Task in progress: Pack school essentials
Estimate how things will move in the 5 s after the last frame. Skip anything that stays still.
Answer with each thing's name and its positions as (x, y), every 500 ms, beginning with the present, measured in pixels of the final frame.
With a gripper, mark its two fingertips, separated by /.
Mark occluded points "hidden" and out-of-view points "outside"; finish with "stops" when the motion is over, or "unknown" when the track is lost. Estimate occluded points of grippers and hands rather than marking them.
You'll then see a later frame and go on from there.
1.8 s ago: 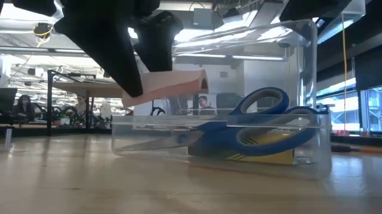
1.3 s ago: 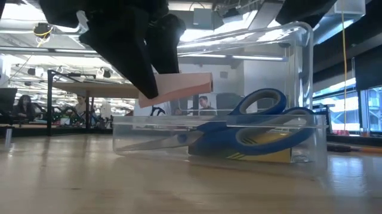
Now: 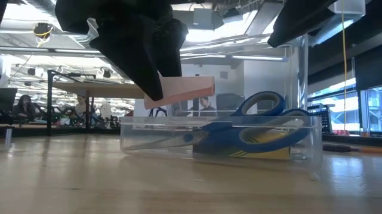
pink eraser: (179, 91) (184, 94) (185, 94) (186, 94) (187, 94) (187, 94) (189, 95) (192, 96) (193, 96) (196, 96) (197, 95)
robot's left gripper: (178, 91)/(159, 99) (182, 94)/(167, 101) (182, 94)/(167, 101) (182, 94)/(167, 101) (183, 93)/(168, 101) (183, 94)/(169, 101) (184, 94)/(171, 102) (186, 96)/(175, 103) (186, 96)/(176, 103) (189, 95)/(180, 102) (192, 95)/(181, 101)
robot's right gripper: (275, 32)/(270, 45) (277, 32)/(271, 45) (270, 36)/(266, 47) (262, 39)/(261, 48) (260, 41)/(260, 49) stops

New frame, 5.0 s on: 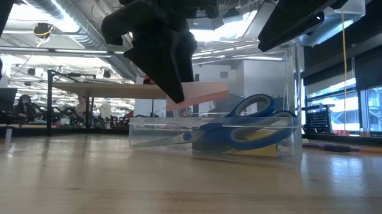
pink eraser: (197, 95) (200, 94) (203, 93) (206, 92) (209, 90) (212, 90) (210, 90) (204, 92) (202, 94) (201, 95) (200, 97)
robot's left gripper: (191, 95)/(180, 101) (196, 93)/(184, 100) (198, 92)/(185, 101) (203, 90)/(191, 98) (202, 89)/(193, 98) (201, 89)/(192, 99) (204, 85)/(200, 94) (197, 90)/(188, 100) (197, 90)/(188, 100) (195, 93)/(185, 102) (195, 95)/(187, 104)
robot's right gripper: (260, 41)/(260, 49) (266, 55)/(265, 60) (265, 55)/(264, 61) (267, 64)/(266, 68) stops

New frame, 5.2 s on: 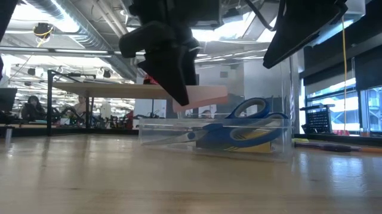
pink eraser: (200, 97) (201, 98) (201, 103) (187, 127) (184, 132) stops
robot's left gripper: (193, 95)/(184, 104) (197, 95)/(186, 105) (198, 95)/(185, 106) (197, 94)/(183, 108) (185, 93)/(165, 101) (167, 41)/(146, 27) (165, 23)/(160, 6) (160, 21)/(158, 6) (160, 21)/(157, 6) (157, 23)/(158, 6) (156, 24)/(158, 7)
robot's right gripper: (266, 63)/(265, 67) (266, 63)/(265, 67) (266, 63)/(265, 67) (266, 63)/(265, 67) (266, 62)/(265, 67) (263, 59)/(263, 65) (255, 51)/(256, 58) (276, 0)/(267, 23) outside (226, 58)/(232, 63) (225, 96)/(228, 99)

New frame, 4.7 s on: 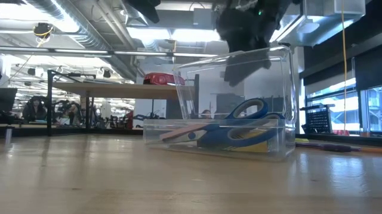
blue-handled scissors: (227, 130) (230, 130) (239, 131) stops
yellow and green crayon box: (233, 140) (235, 140) (246, 143) (249, 144) stops
dark purple pen: (319, 146) (319, 146) (319, 146) (319, 146) (319, 146) (319, 146) (319, 146) (319, 146) (308, 134) (291, 115) (270, 75)
robot's left gripper: (157, 23)/(158, 6) (157, 25)/(159, 9) (153, 29)/(155, 16) stops
robot's right gripper: (226, 81)/(231, 85) (217, 97)/(219, 100) (220, 87)/(216, 92) (233, 71)/(235, 78) (277, 101)/(283, 102) (294, 136)/(301, 136) (301, 149)/(308, 149) (305, 152)/(309, 151) (304, 150)/(306, 150) (288, 128)/(289, 128) (258, 75)/(259, 76)

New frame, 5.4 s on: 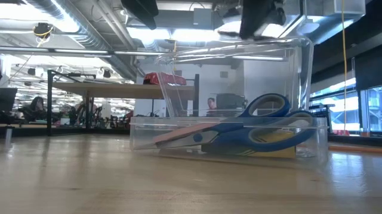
dark purple pen: (253, 38) hidden hidden hidden hidden (260, 42) (245, 62) (235, 75) (230, 89) (221, 129) (220, 137)
robot's left gripper: (154, 29)/(156, 17) (152, 25)/(147, 7) (153, 33)/outside (153, 58)/(113, 34) (171, 68)/(147, 59) (174, 72)/(155, 64) stops
robot's right gripper: (243, 36)/(244, 38) outside outside outside outside (209, 16)/(211, 21) (231, 62)/(233, 64) (222, 77)/(223, 78) (219, 79)/(221, 81) (223, 65)/(225, 69) outside/(225, 6)

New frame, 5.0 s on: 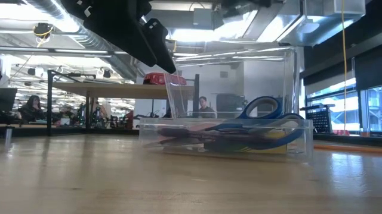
orange pencil: (349, 149) (349, 149) (349, 149) (349, 149) (349, 149) (349, 149) (349, 149) (349, 149) (349, 149) (347, 144) (339, 123)
robot's right gripper: outside/(225, 6) (277, 19)/(279, 21) (309, 64)/(312, 66) (318, 89)/(321, 91) (319, 89)/(322, 91) (325, 98)/(329, 102) (327, 128)/(332, 131) (334, 147)/(338, 148) (338, 155)/(340, 155) (337, 155)/(337, 155) (323, 133)/(323, 133)

